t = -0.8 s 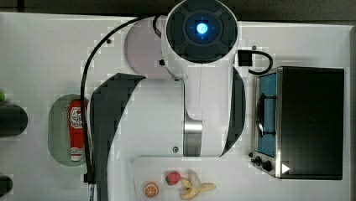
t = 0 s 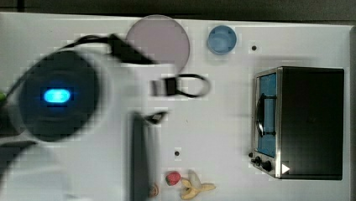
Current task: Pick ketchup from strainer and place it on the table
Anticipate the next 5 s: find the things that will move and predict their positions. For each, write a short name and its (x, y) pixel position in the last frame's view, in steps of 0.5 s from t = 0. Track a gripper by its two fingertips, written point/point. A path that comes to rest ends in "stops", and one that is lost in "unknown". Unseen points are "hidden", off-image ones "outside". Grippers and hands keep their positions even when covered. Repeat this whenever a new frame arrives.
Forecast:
red ketchup bottle: hidden (78, 128) (78, 128) (78, 128) (79, 127) (79, 125) (67, 121) (49, 112) (85, 82) (161, 68) (200, 73)
gripper: (150, 107)/(117, 85) (71, 128)/(37, 121) (45, 139)/(13, 140) (75, 136)/(48, 136) (93, 133)/(69, 133) (86, 126)/(69, 125) (78, 130)/(60, 127) (49, 122)/(29, 116) (77, 93)/(55, 85) (172, 73)/(155, 63) (211, 79)/(195, 70)

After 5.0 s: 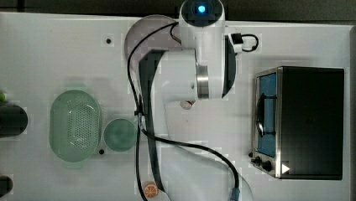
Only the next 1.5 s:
gripper: (211, 79)/(194, 69) (195, 91)/(179, 83) (188, 116)/(173, 109) (192, 116)/(171, 106)

